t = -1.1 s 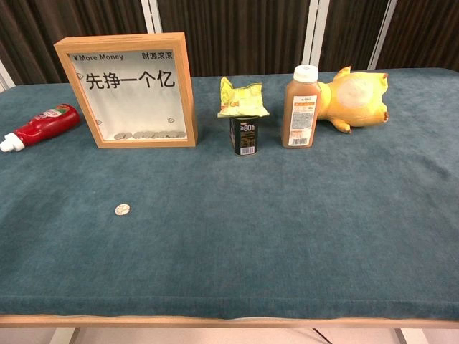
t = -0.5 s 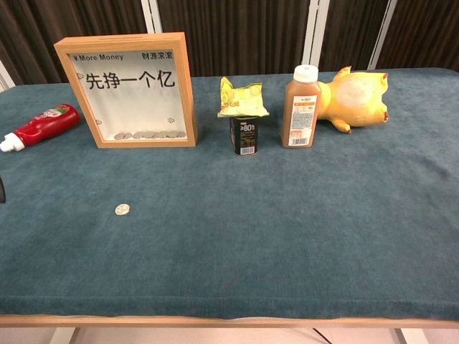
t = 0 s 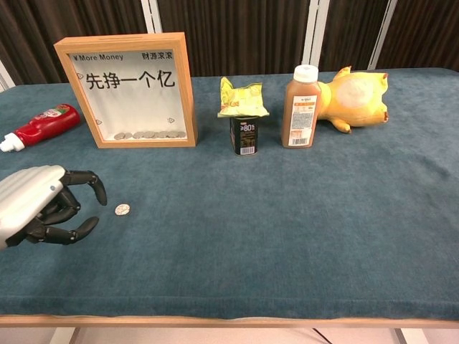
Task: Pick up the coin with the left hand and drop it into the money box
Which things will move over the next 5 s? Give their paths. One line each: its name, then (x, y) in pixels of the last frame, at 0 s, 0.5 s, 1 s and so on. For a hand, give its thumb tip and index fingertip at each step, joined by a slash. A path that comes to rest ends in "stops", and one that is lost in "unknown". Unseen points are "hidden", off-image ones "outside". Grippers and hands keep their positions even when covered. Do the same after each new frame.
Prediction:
silver coin: (122, 209) (122, 209) (122, 209) (122, 209) (121, 209) (116, 206) (115, 200) (97, 110) (122, 21) (137, 11) (137, 23)
left robot hand: (97, 219)/(104, 204) (123, 214)/(131, 200) (122, 215)/(130, 203) (118, 216)/(126, 208) (119, 214)/(125, 207) (116, 210)/(119, 204) (116, 205)/(119, 198) (100, 115)/(101, 107) (124, 28)/(124, 17) (137, 19)/(138, 5) (135, 31)/(137, 15)

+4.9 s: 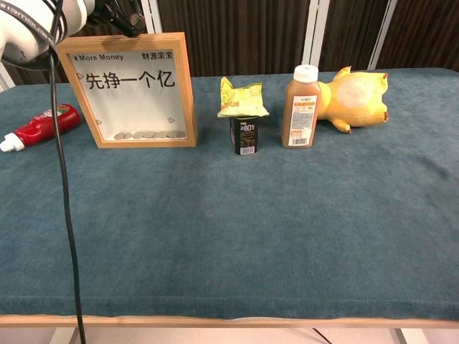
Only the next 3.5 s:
silver coin: (137, 21) (135, 27) (128, 27) (127, 29) (127, 29) (135, 50) (161, 133) (160, 134)
left robot hand: (136, 30)/(137, 14) (133, 35)/(135, 19) (127, 36)/(128, 20) (125, 37)/(127, 21) (125, 38)/(127, 21) (126, 37)/(130, 21) (120, 28)/(129, 14) (105, 3)/(108, 0)

